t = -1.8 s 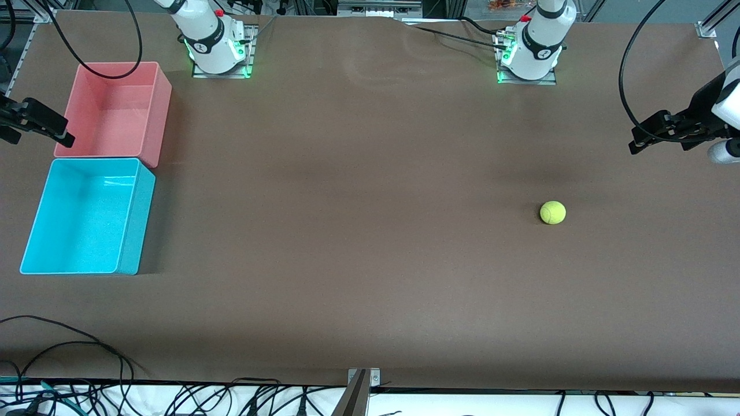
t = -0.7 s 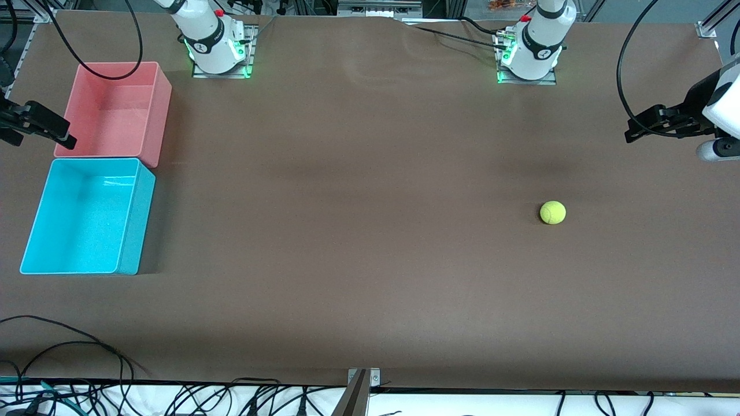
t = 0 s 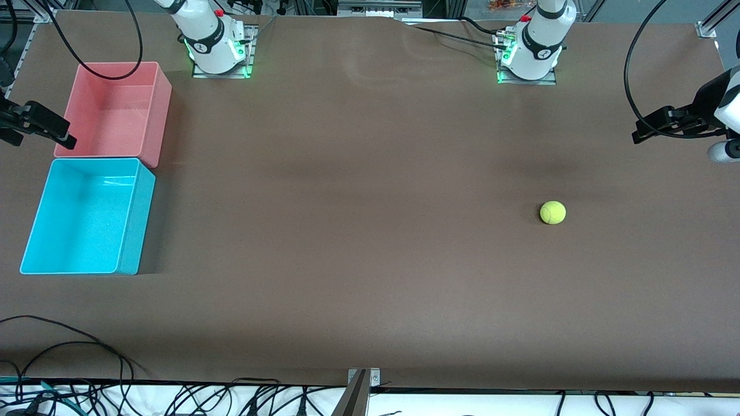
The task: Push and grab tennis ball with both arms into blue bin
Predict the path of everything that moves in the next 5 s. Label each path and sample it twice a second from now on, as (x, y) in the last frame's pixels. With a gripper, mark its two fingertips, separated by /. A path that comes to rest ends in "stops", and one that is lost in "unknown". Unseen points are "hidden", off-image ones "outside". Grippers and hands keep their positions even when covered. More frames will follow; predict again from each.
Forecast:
robot's left gripper: (636, 138)/(682, 133) (633, 137)/(679, 133) (633, 137)/(679, 133) (634, 137)/(680, 133) (634, 137)/(680, 133) (634, 137)/(680, 133) (634, 137)/(680, 133) (633, 140)/(678, 135) (638, 146)/(683, 141) (635, 171)/(679, 164) (624, 186)/(666, 180)

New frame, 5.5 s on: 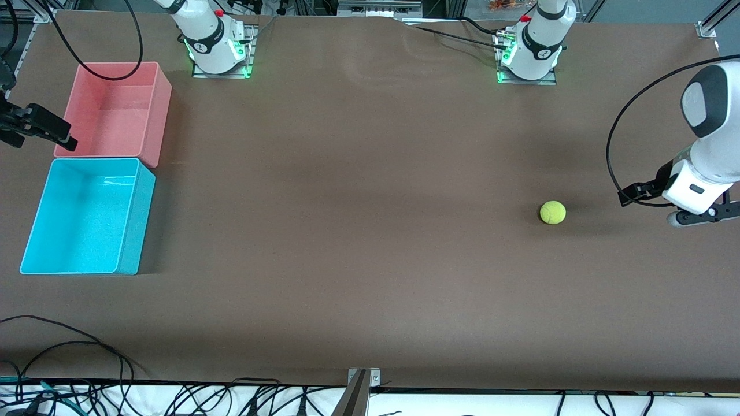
yellow tennis ball: (553, 213) (553, 213) (553, 213) (553, 213) (553, 213) (553, 213) (553, 213) (553, 213) (534, 209) (496, 201) (457, 193)
robot's left gripper: (623, 202)/(661, 195) (609, 208)/(642, 205) (607, 210)/(612, 211) (613, 209)/(613, 209) (596, 206)/(596, 207) (588, 211)/(588, 211) (579, 215)/(579, 215) (577, 218)/(577, 218) (569, 219)/(569, 219) (507, 222)/(507, 222) (497, 221)/(497, 221)

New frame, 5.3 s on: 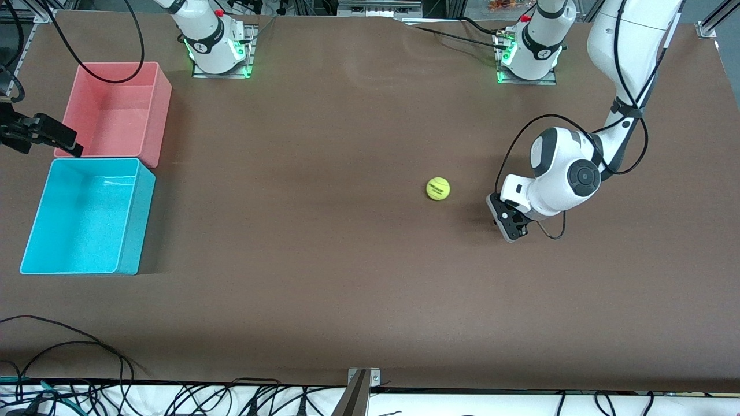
yellow tennis ball: (437, 188) (404, 185) (378, 185) (365, 191) stops
robot's left gripper: (497, 221)/(497, 221) (497, 221)/(497, 221) (497, 221)/(497, 221) (497, 221)/(497, 221) (497, 221)/(497, 221) (501, 222)/(501, 223) (518, 217)/(531, 236) (549, 202)/(571, 228) (571, 198)/(598, 223) (594, 190)/(627, 214) (610, 173)/(647, 197)
robot's right gripper: (30, 149)/(78, 152) (55, 163)/(101, 166) (107, 172)/(148, 175) (161, 175)/(201, 181) (236, 183)/(274, 188) (300, 198)/(336, 197) (325, 199)/(358, 196) (340, 201)/(372, 196) (348, 199)/(379, 194) stops

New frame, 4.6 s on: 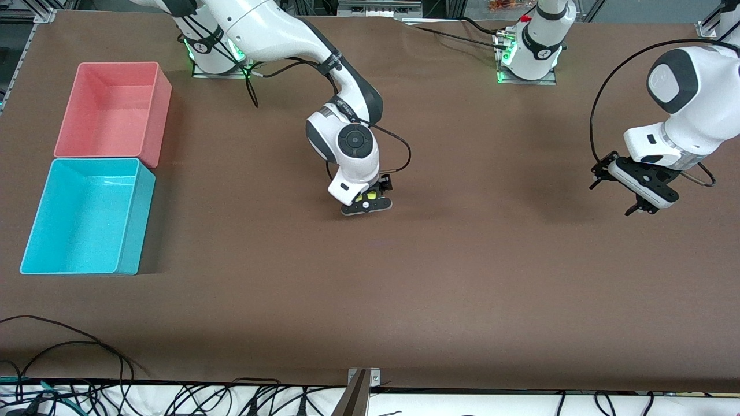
yellow tennis ball: (368, 195) (367, 195) (356, 196) (345, 198) (276, 198) (182, 200) (115, 197) (70, 192) (68, 184) (82, 185) (87, 191)
robot's left gripper: (594, 188)/(626, 212) (616, 168)/(653, 191) (638, 145)/(680, 169) (643, 130)/(689, 148) (637, 117)/(687, 122) (637, 112)/(688, 115) (628, 122)/(678, 126) stops
robot's right gripper: (350, 197)/(380, 192) (355, 198)/(375, 195) (353, 200)/(373, 198) (328, 197)/(350, 195) (258, 198)/(284, 196) (165, 199)/(193, 198) (72, 195)/(101, 194) (54, 195)/(81, 193) (54, 183)/(78, 181) (68, 186)/(90, 183) (74, 191)/(94, 188)

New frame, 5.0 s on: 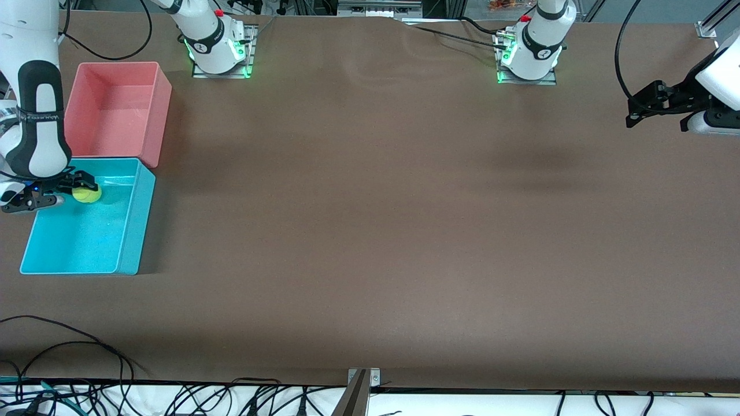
robot's right gripper: (74, 191)/(94, 188) (69, 192)/(93, 187) (59, 199)/(91, 191) (52, 211)/(85, 202) (61, 231)/(97, 222) (57, 234)/(95, 224) (55, 219)/(99, 214) (33, 172)/(83, 170) (40, 157)/(87, 155) (48, 158)/(94, 158) (45, 150)/(88, 155)

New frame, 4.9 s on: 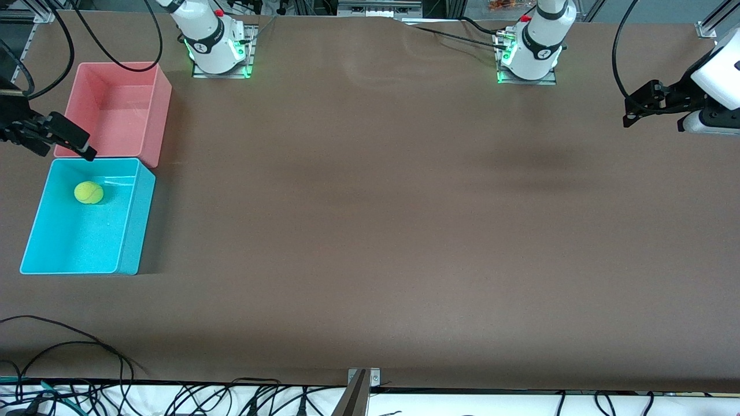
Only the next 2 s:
robot's right gripper: (49, 153)/(92, 157) (39, 150)/(82, 155) (34, 153)/(80, 156) stops

